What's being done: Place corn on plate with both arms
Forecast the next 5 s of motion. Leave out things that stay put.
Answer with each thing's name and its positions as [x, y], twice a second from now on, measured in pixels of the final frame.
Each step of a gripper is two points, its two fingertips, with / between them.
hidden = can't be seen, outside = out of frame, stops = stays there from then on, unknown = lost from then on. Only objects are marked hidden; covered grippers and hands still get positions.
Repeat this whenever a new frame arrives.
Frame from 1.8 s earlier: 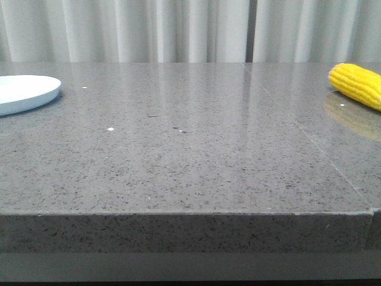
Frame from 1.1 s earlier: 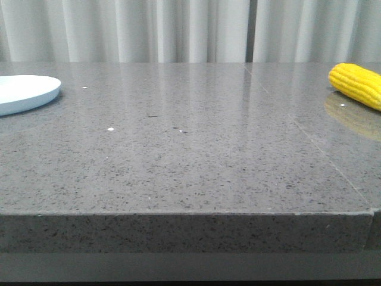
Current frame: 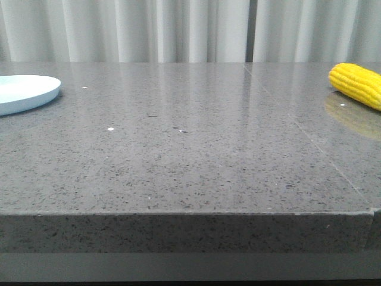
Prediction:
light blue plate: [25, 94] [25, 94] [25, 94] [25, 94] [25, 94] [26, 94] [30, 93] [97, 99] [175, 106] [175, 113] [175, 113]
robot's left gripper: outside outside outside outside outside outside outside [45, 32]/[46, 32] [131, 62]/[132, 62] [113, 52]/[139, 47] outside

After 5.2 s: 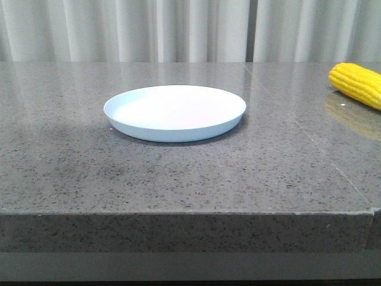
yellow corn cob: [359, 85] [359, 85] [359, 85] [359, 85] [359, 85] [358, 78] [343, 54] [271, 73] [198, 91] [176, 97] [176, 97]
robot's right gripper: outside outside outside outside [363, 67]/outside [349, 92]/[377, 91] [326, 51]/[352, 51] [202, 40]/[229, 42] [155, 94]/[185, 96] [167, 22]/[209, 23] outside

